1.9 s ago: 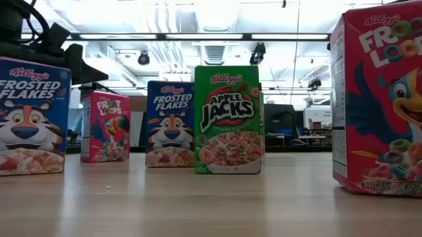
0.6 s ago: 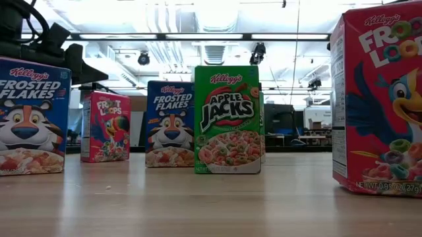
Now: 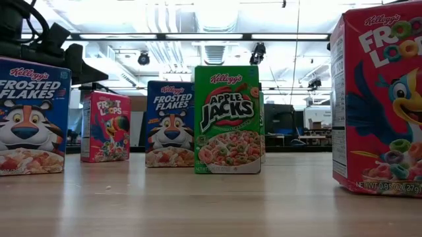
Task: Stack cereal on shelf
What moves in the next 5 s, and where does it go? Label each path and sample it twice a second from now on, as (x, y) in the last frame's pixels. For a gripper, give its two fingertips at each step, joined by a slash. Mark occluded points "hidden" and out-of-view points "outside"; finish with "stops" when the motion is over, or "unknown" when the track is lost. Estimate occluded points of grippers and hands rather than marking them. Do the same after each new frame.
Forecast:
robot's left gripper: (106, 77)/(106, 76) (108, 68)/(108, 68) (106, 34)/(106, 34) (102, 10)/(102, 10) outside outside outside outside outside outside outside
robot's right gripper: (324, 63)/(323, 63) (324, 63)/(323, 63) (323, 57)/(323, 57) (321, 39)/(321, 39) (289, 18)/(289, 18) (252, 18)/(252, 18) (252, 47)/(252, 47) (248, 62)/(248, 62) (253, 71)/(241, 78) (245, 89)/(231, 93) (244, 91)/(231, 95)

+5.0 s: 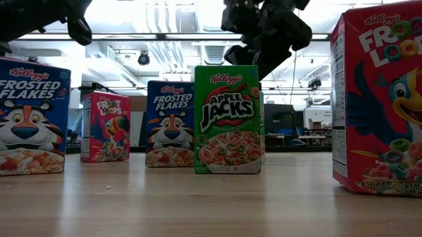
green Apple Jacks cereal box: (243, 127) (243, 127) (243, 127) (246, 126) (249, 126) (237, 93) (216, 51) (221, 59) (226, 78) (226, 82) (220, 78)
robot's right gripper: (244, 91)/(231, 95) (244, 82)/(233, 89) (247, 93)/(232, 98) (247, 105)/(233, 109) (244, 101)/(235, 104) (241, 87)/(233, 92) (214, 32)/(214, 39) (218, 44)/(220, 46) (223, 64)/(225, 65) (223, 68)/(225, 69) (217, 66)/(218, 67)

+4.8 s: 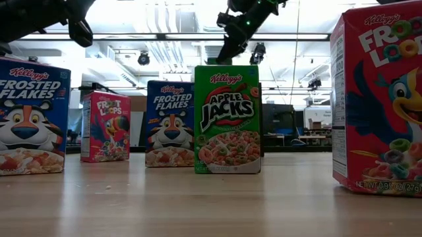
robot's right gripper: (217, 64)/(219, 65) (215, 73)/(216, 73) (215, 73)/(217, 74) (215, 73)/(217, 74) (212, 40)/(215, 43) (212, 65)/(212, 65) (218, 89)/(218, 89) (218, 91)/(218, 91) (211, 86)/(211, 86) (207, 74)/(207, 74) (213, 54)/(213, 54)

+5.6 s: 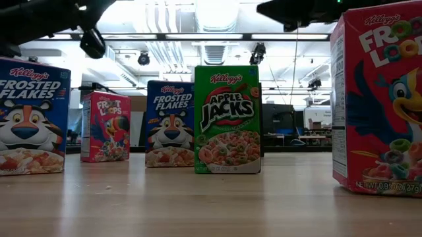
red Froot Loops cereal box: (105, 127) (105, 127) (105, 127) (105, 127) (105, 127) (105, 127) (105, 127) (107, 127) (120, 105) (137, 79) (154, 52)
robot's left gripper: outside (147, 8)/(147, 8) (105, 59)/(105, 59) (101, 70)/(109, 64) (98, 84)/(112, 80) (100, 95)/(112, 95) (100, 100)/(111, 101) (101, 101)/(109, 101) (105, 89)/(111, 87) (148, 24)/(146, 19) (151, 34)/(149, 34)
robot's right gripper: (254, 11)/(254, 11) outside outside stops

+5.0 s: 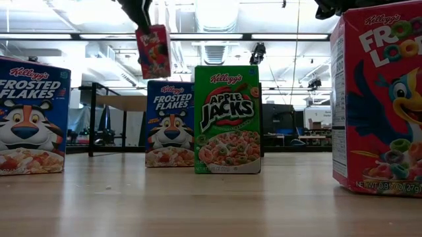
red Froot Loops cereal box: (154, 52) (145, 72) (144, 79) (144, 79) (143, 81) (143, 83) stops
robot's left gripper: (151, 34)/(149, 34) (140, 60)/(137, 61) (143, 66)/(140, 66) (141, 67)/(139, 66) (142, 69)/(140, 69) (142, 71)/(140, 71) (142, 70)/(139, 71) (143, 68)/(140, 69) (144, 61)/(142, 62) (154, 25)/(155, 18) (159, 12)/(157, 0)

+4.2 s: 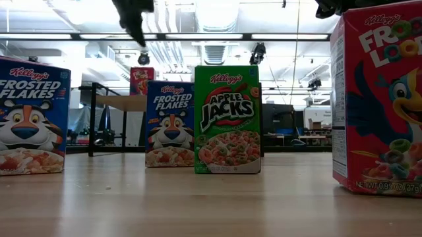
blue Frosted Flakes cereal box: (172, 124) (172, 124) (172, 124) (172, 124) (172, 124) (172, 124) (172, 124) (172, 124) (172, 124) (174, 91) (177, 58)
robot's left gripper: (144, 47)/(145, 46) (159, 12)/(159, 3) (160, 20)/(158, 7) (163, 54)/(160, 42) (171, 66)/(168, 55) (172, 90)/(170, 84) (172, 92)/(169, 86) (171, 92)/(168, 86) (171, 92)/(168, 86) (171, 91)/(168, 87) (173, 63)/(169, 58)

